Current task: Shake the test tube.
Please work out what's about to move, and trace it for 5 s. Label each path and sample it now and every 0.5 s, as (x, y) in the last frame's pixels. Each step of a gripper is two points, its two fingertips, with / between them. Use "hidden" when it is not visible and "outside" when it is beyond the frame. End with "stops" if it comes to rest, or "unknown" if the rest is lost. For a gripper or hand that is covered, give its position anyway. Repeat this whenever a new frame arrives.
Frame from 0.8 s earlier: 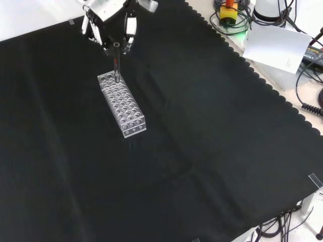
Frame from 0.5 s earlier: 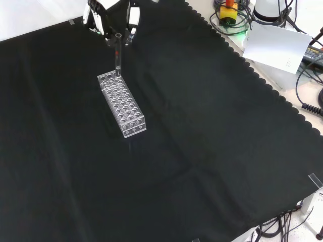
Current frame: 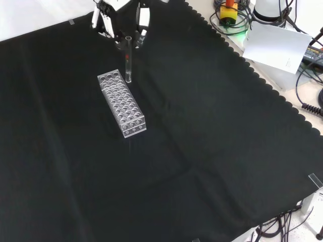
clear glass test tube: (128, 59) (133, 64) (132, 62) (117, 43) (124, 52) (131, 61) (141, 72) (137, 72) (118, 51) (101, 28) (108, 41)
robot gripper: (123, 47)/(133, 45) (128, 51)/(138, 49) (128, 50)/(138, 48) (113, 33)/(122, 31) (119, 41)/(129, 39) (126, 49)/(135, 47) (135, 59)/(145, 57) (132, 60)/(141, 57) (113, 41)/(122, 39) (96, 18)/(105, 16) (102, 30)/(111, 28)

